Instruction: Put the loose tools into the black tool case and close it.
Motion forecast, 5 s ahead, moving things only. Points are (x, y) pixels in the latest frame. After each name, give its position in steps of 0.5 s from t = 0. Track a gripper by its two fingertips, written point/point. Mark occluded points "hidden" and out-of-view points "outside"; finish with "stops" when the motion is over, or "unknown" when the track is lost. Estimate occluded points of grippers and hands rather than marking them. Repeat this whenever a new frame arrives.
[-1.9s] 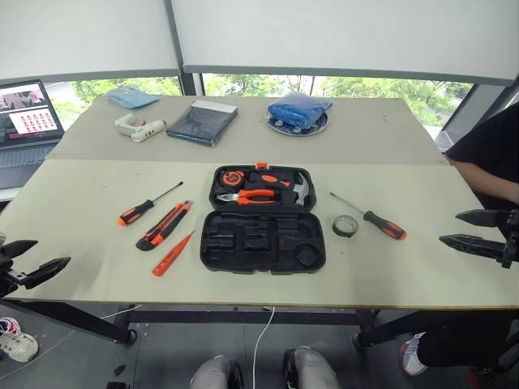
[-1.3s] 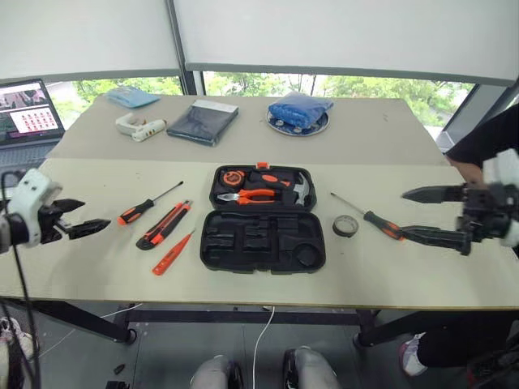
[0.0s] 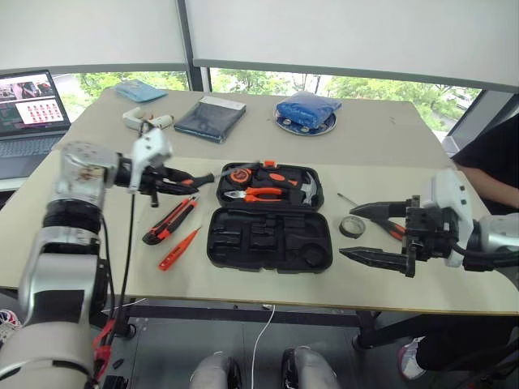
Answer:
black and orange screwdriver: (208, 178) (249, 213) (257, 219) (257, 219) (257, 219) (255, 220) (255, 220) (254, 220) (253, 220) stops
black and orange screwdriver: (382, 222) (382, 222) (382, 222) (382, 222) (382, 222) (380, 221) (377, 220) (333, 219) (289, 218) (275, 221) (277, 226)
left gripper: (194, 177)/(200, 190) (237, 209)/(238, 220) (248, 214)/(247, 223) (253, 213)/(251, 219) (256, 215)/(254, 218) (247, 190)/(248, 202) (230, 197)/(236, 233) (219, 204)/(224, 240) (207, 210)/(212, 246) (202, 209)/(208, 245) (202, 205)/(209, 240)
right gripper: (349, 211)/(339, 250) (349, 214)/(335, 250) (349, 214)/(332, 248) (348, 214)/(330, 248) (347, 214)/(328, 247) (397, 224)/(372, 250) (403, 217)/(379, 233) (354, 215)/(339, 230) (305, 213)/(300, 227) (285, 214)/(283, 229) (279, 216)/(276, 231)

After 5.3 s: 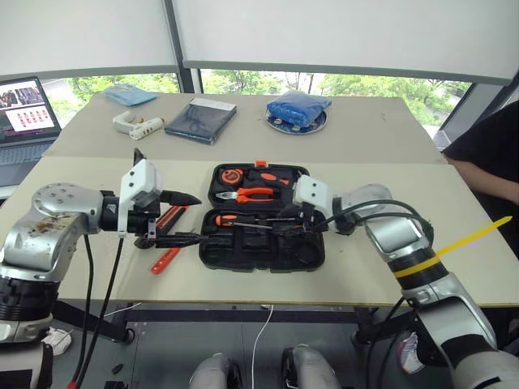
black and orange screwdriver: (248, 220) (246, 221) (244, 221) (248, 221) (252, 221) (255, 221) stops
black and orange screwdriver: (278, 229) (277, 229) (275, 229) (279, 230) (282, 230) (285, 230) (293, 231) stops
orange voltage tester pen: (171, 254) (170, 255) (167, 256) (173, 253) (175, 248) (185, 241) (229, 224) (248, 227) (250, 232) (250, 234) (250, 237)
black tool case: (262, 219) (261, 219) (258, 220) (262, 220) (265, 220) (268, 220) (275, 220) stops
left gripper: (202, 203)/(209, 237) (172, 219)/(185, 250) (135, 239)/(154, 265) (139, 237)/(162, 259) (160, 237)/(174, 252) (183, 235)/(187, 245) (226, 217)/(223, 229) (245, 221)/(242, 231) (248, 226)/(245, 236) (248, 226)/(247, 236) (248, 224)/(248, 232)
right gripper: (276, 216)/(272, 232) (274, 206)/(271, 219) (275, 191)/(270, 209) (276, 200)/(269, 233) (279, 205)/(272, 243) (286, 213)/(278, 253) (299, 228)/(291, 267) (306, 226)/(294, 265) (308, 221)/(293, 257) (306, 217)/(292, 251) (305, 220)/(291, 252)

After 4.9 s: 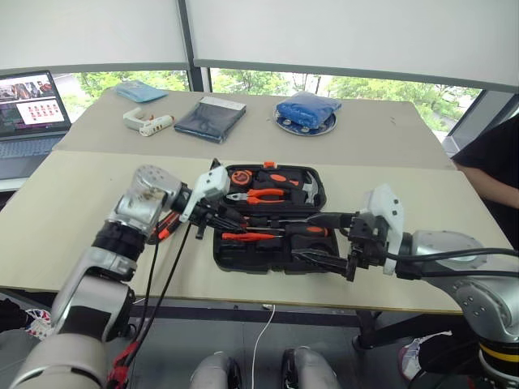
orange and black utility knife: (170, 222) (170, 222) (168, 223) (165, 224) (161, 225) (162, 224) (163, 223) (200, 220) (263, 251) (260, 254) (263, 258)
left gripper: (247, 222)/(247, 231) (253, 233)/(251, 238) (251, 233)/(249, 238) (248, 233)/(247, 238) (220, 222)/(223, 236) (195, 220)/(201, 233) (171, 219)/(178, 230) (199, 214)/(202, 231) (261, 242)/(258, 263) (257, 244)/(254, 263) (260, 250)/(257, 254)
right gripper: (306, 220)/(291, 252) (304, 220)/(290, 253) (302, 220)/(288, 251) (300, 219)/(286, 249) (297, 217)/(283, 248) (289, 222)/(278, 256) (281, 227)/(273, 264) (287, 234)/(280, 271) (300, 237)/(288, 274) (307, 234)/(292, 268) (308, 231)/(292, 265)

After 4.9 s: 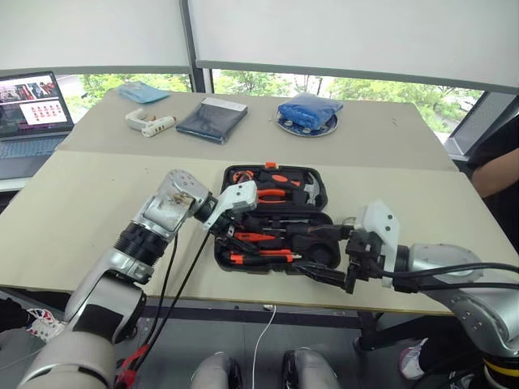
black and orange screwdriver: (262, 222) (262, 222) (259, 222) (259, 222) (257, 222) (259, 222) (257, 222) (258, 222) (261, 232) (259, 239) (259, 238)
black and orange screwdriver: (294, 231) (294, 231) (291, 231) (290, 231) (289, 231) (290, 231) (289, 231) (290, 231) (294, 241) (291, 251) (291, 251)
orange voltage tester pen: (252, 237) (252, 237) (249, 238) (248, 238) (247, 238) (248, 238) (247, 238) (248, 238) (249, 247) (245, 255) (246, 254)
orange and black utility knife: (263, 258) (264, 258) (261, 257) (261, 257) (260, 257) (261, 257) (260, 257) (261, 257) (261, 268) (257, 277) (257, 276)
black tape roll: (354, 228) (354, 228) (350, 227) (350, 227) (351, 229) (326, 247) (317, 254) (318, 254) (323, 267) (320, 280) (319, 280)
black tool case: (277, 220) (277, 220) (274, 221) (273, 221) (272, 221) (272, 221) (272, 221) (273, 221) (275, 231) (272, 239) (272, 239)
left gripper: (259, 249)/(257, 254) (260, 254)/(257, 258) (256, 244)/(251, 250) (248, 207)/(248, 237) (243, 212)/(242, 249) (241, 217)/(235, 256) (238, 214)/(237, 250) (219, 225)/(217, 235) (214, 239)/(212, 244) (209, 247)/(207, 254) (195, 206)/(204, 217)
right gripper: (308, 232)/(293, 265) (307, 230)/(291, 263) (326, 233)/(311, 263) (348, 223)/(331, 244) (344, 229)/(337, 235) (319, 250)/(311, 258) (319, 243)/(309, 254) (330, 230)/(329, 236) (338, 245)/(339, 250) (341, 262)/(340, 268) (358, 217)/(346, 227)

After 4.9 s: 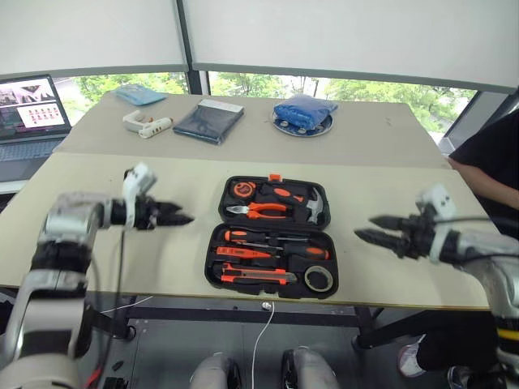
black and orange screwdriver: (259, 237) (257, 240) (256, 239) (263, 215) (260, 217) hidden hidden hidden hidden hidden hidden
black and orange screwdriver: (292, 250) (289, 253) (288, 251) (295, 226) (291, 228) hidden hidden hidden hidden hidden hidden
orange voltage tester pen: (247, 253) (243, 257) (242, 256) (252, 231) (248, 231) hidden hidden hidden hidden hidden hidden
orange and black utility knife: (257, 275) (255, 279) (255, 278) (263, 252) (257, 250) hidden hidden hidden hidden hidden hidden
black tape roll: (319, 279) (318, 283) (316, 280) (322, 253) (315, 255) hidden hidden hidden hidden hidden hidden
black tool case: (272, 238) (271, 241) (270, 239) (280, 203) (277, 216) (287, 234) (286, 239) (298, 236) stops
left gripper: (182, 207)/(195, 220) (243, 203)/(242, 206) (226, 197)/(225, 202) (225, 169)/(223, 174) (206, 190)/(212, 196) (191, 189)/(199, 198) (249, 190)/(247, 194) (247, 216)/(246, 220) (287, 222)/(285, 226) (287, 226)/(284, 230) (286, 231)/(282, 235)
right gripper: (368, 220)/(354, 232) (317, 204)/(317, 208) (321, 201)/(322, 205) (338, 167)/(338, 172) (352, 199)/(343, 206) (344, 270)/(339, 277) (317, 281)/(316, 284) (349, 247)/(349, 250) (328, 267)/(328, 271) (316, 265)/(315, 268) (323, 258)/(323, 262)

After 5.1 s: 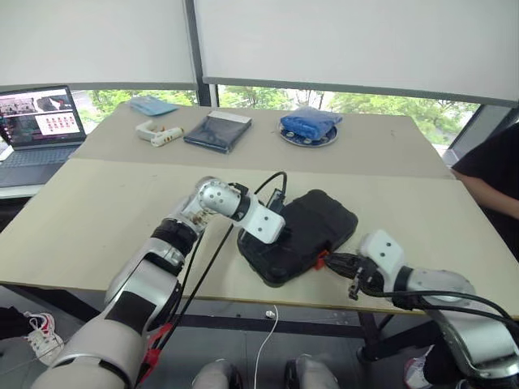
left gripper: (285, 232)/(281, 236) (285, 230)/(281, 234) (283, 228)/(279, 232) (285, 227)/(281, 231) (286, 227)/(282, 231) (287, 227)/(283, 231) (289, 227)/(285, 231) (289, 224)/(286, 229) (293, 223)/(291, 227) (293, 222)/(291, 226) (289, 223)/(286, 227)
right gripper: (324, 256)/(324, 261) (330, 254)/(315, 266) (324, 254)/(313, 263) (329, 257)/(317, 265) (333, 258)/(320, 265) (336, 257)/(319, 267) (335, 272)/(334, 275) (328, 271)/(326, 275) (340, 279)/(339, 282) (321, 265)/(319, 268) (324, 259)/(323, 263)

